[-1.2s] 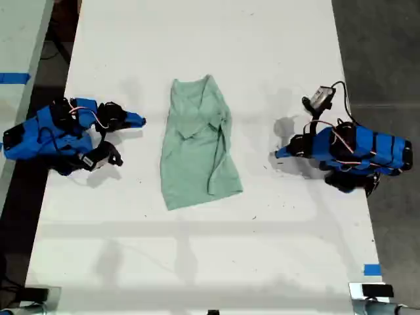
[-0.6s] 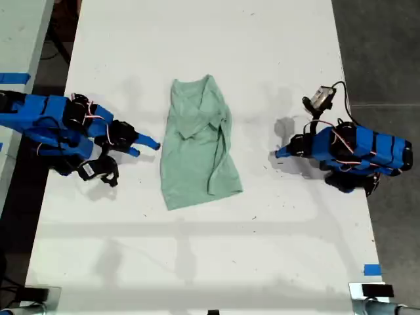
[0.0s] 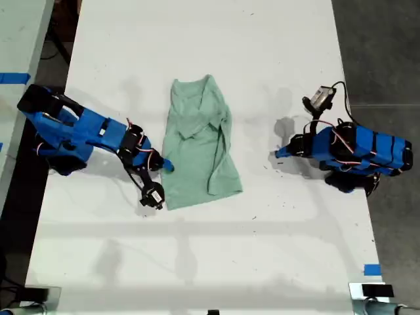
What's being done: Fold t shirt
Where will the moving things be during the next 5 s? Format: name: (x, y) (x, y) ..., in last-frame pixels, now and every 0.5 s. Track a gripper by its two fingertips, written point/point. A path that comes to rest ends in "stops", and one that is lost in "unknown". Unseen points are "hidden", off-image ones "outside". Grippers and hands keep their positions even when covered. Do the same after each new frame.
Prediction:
mint green t-shirt: (198, 148) (195, 149) (190, 152) (186, 155) (190, 151) stops
robot's left gripper: (156, 178)/(173, 174) (164, 188)/(165, 188) (150, 182)/(151, 182) (165, 187)/(165, 187) (184, 184)/(184, 184) (199, 180)/(217, 179) (165, 136)/(172, 133) (145, 127)/(147, 126) (144, 123)/(146, 122) stops

